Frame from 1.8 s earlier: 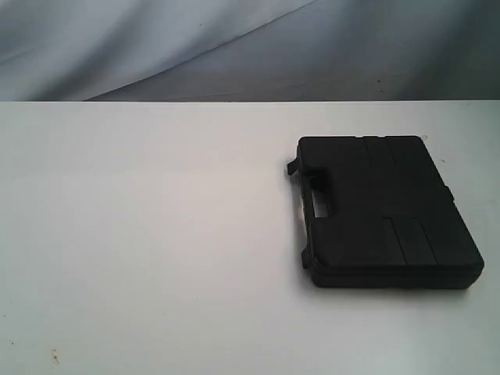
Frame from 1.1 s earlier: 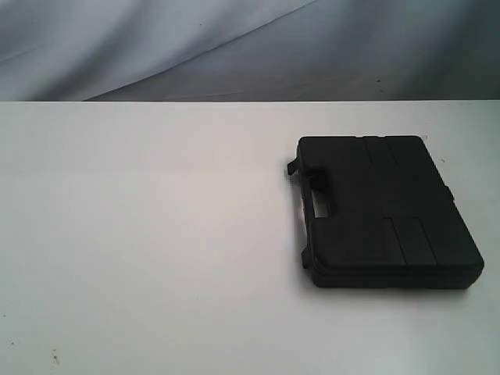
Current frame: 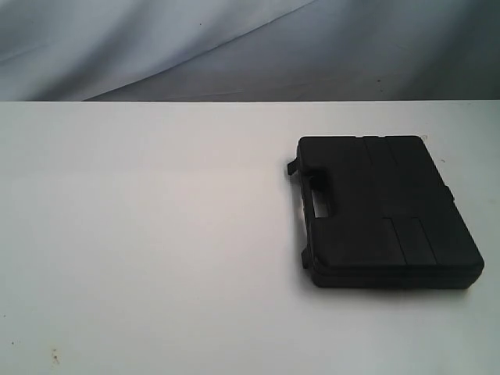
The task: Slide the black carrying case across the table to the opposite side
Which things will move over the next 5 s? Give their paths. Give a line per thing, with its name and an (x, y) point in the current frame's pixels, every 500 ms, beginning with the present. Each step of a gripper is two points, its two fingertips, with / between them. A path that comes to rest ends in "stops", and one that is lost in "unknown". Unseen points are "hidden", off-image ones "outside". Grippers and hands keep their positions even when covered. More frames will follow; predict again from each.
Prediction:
robot's right gripper: outside outside (348, 120)/(348, 120) (309, 150)/(309, 150) (302, 176)/(302, 176) (311, 171)/(311, 171) (299, 183)/(313, 183) (294, 194)/(317, 195) (292, 205)/(314, 206) (298, 209)/(309, 209) (295, 208)/(305, 208)

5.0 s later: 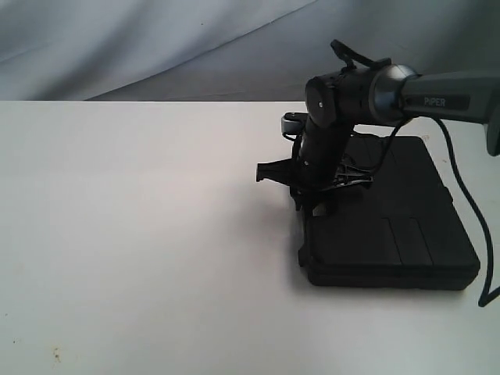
black carrying case: (380, 210) (341, 205) (302, 199) (296, 199) (297, 200) stops
robot's right gripper: (295, 208)/(305, 208) (260, 202)/(269, 203) (226, 197)/(236, 198) (220, 196)/(230, 198) (210, 197)/(234, 201) (220, 187)/(245, 189) (231, 127)/(234, 127) (263, 146)/(263, 146) (345, 159)/(345, 159) (431, 168)/(431, 168) outside

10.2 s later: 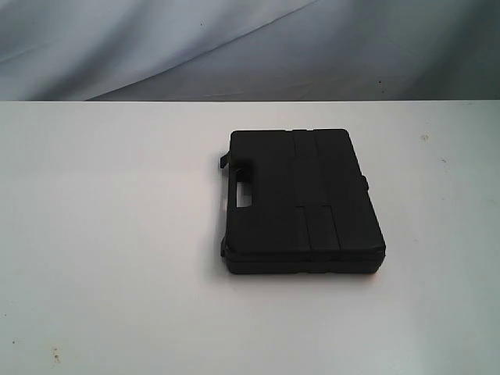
robot's left gripper: outside outside (40, 102)/(40, 102) (117, 99)/(117, 99) (148, 135)/(148, 135) (217, 155)/(227, 155) (218, 177)/(243, 177) (224, 184)/(248, 185) (223, 202)/(246, 204) (232, 207)/(243, 208) (232, 207)/(242, 208)

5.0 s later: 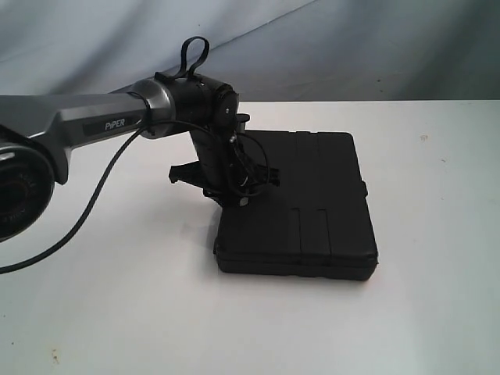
black carrying case: (295, 203) (273, 205) (214, 208) (170, 206) (145, 203) (136, 202) (131, 202) stops
robot's left gripper: (232, 207)/(242, 208) (219, 206)/(227, 206) (149, 212)/(158, 212) (110, 211)/(119, 211) (86, 210)/(95, 210) (81, 210)/(90, 210) (73, 209)/(82, 209) (69, 208)/(85, 208) (58, 195)/(88, 195) (50, 167)/(76, 167) (9, 144)/(9, 144)

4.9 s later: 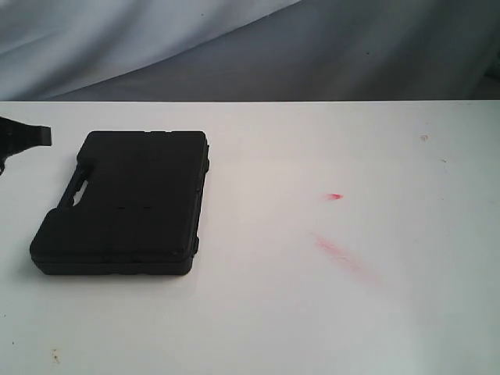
robot's left gripper: (21, 144)/(22, 144) outside outside outside outside outside stops

